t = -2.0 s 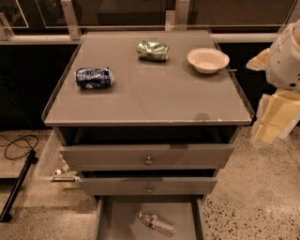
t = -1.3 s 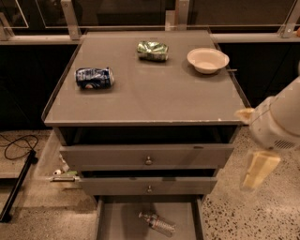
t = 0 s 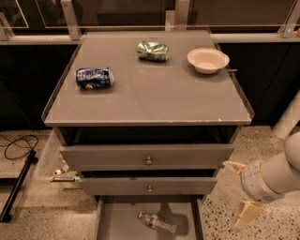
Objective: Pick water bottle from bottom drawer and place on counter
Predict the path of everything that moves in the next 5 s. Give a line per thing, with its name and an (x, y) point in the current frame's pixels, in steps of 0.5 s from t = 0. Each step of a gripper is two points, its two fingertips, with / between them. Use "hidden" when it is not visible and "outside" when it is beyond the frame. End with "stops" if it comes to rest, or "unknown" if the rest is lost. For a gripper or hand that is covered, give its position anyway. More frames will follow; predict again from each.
robot gripper: (224, 163)/(236, 229) (220, 173)/(227, 235) (217, 184)/(219, 238) (214, 193)/(215, 238) (207, 195)/(209, 238) (200, 196)/(199, 238) (190, 195)/(185, 238) (189, 196)/(184, 238) (184, 200)/(179, 238) (176, 205)/(172, 238) (168, 210)/(165, 238)

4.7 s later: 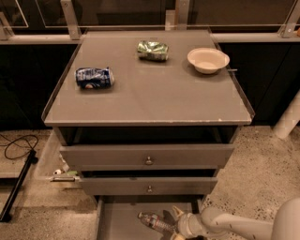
clear plastic water bottle: (157, 224) (157, 224) (157, 224) (157, 224) (157, 224) (157, 223) (156, 224) (156, 224) (160, 223) (169, 221) (181, 217)
robot gripper: (173, 207)/(170, 238) (167, 210)/(164, 238) (165, 210)/(162, 238) (165, 212)/(160, 238) (164, 215)/(159, 237) (164, 217)/(158, 235) (162, 218)/(158, 233) (163, 218)/(159, 233) (168, 217)/(164, 233) (177, 215)/(173, 232) (189, 210)/(185, 228)

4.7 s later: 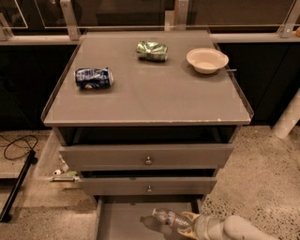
clear plastic water bottle: (173, 219) (182, 212) (184, 200) (187, 198) (194, 193) (202, 185) (207, 178) (208, 160) (205, 146) (200, 134) (195, 122)
robot gripper: (182, 213)/(178, 231) (190, 206)/(186, 224) (193, 193)/(190, 212) (195, 191)/(193, 210) (202, 184)/(200, 206) (210, 175)/(209, 199) (216, 165)/(218, 192) (214, 145)/(220, 171) (210, 130)/(217, 155) (204, 116)/(213, 142) (198, 103)/(208, 128)

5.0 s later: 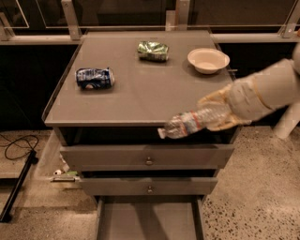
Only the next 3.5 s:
clear plastic water bottle: (195, 122) (181, 99) (178, 75) (182, 70) (184, 78) (181, 84) stops
robot gripper: (198, 103)/(208, 128) (185, 83)/(194, 107) (185, 60)/(190, 85) (189, 59)/(193, 82) (195, 68)/(193, 89) (193, 75)/(190, 94) stops

